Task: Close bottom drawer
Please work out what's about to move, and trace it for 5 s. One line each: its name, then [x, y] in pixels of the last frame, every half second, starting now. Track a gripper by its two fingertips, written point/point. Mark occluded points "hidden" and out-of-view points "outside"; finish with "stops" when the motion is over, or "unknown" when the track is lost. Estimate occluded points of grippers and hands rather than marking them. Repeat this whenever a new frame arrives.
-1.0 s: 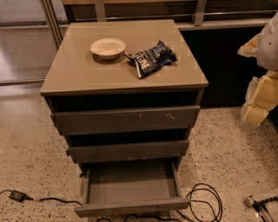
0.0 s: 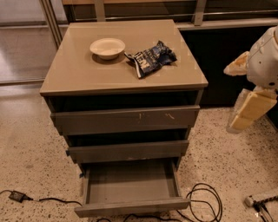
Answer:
robot gripper with yellow fingers: [225, 72]/[232, 131] [212, 103]/[217, 135] [199, 134]/[202, 139] [198, 139]/[201, 143] [190, 145]/[193, 150] [178, 161]/[180, 165] [172, 168]/[174, 172] [169, 171]/[171, 175] [166, 175]/[168, 179] [169, 179]/[170, 183] [169, 182]/[170, 186]

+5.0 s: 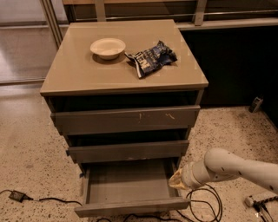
grey wooden drawer: [132, 189] [132, 189] [132, 189] [132, 189] [132, 189] [132, 189] [132, 189] [132, 188] [132, 188] [131, 177] [130, 172]
robot gripper with yellow fingers: [169, 182]/[170, 186] [168, 185]/[170, 188] [162, 191]/[164, 195] [156, 200]/[157, 204] [154, 210]/[156, 213] [154, 215]/[157, 219] [154, 216]/[157, 219] [154, 213]/[157, 220] [155, 206]/[157, 220] [154, 188]/[159, 215] [150, 182]/[152, 194]

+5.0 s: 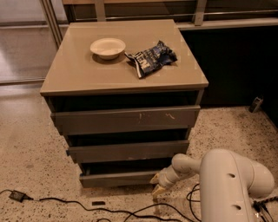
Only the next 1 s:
robot gripper with yellow fingers: [150, 182]/[152, 194] [151, 172]/[154, 189] [152, 168]/[158, 193]

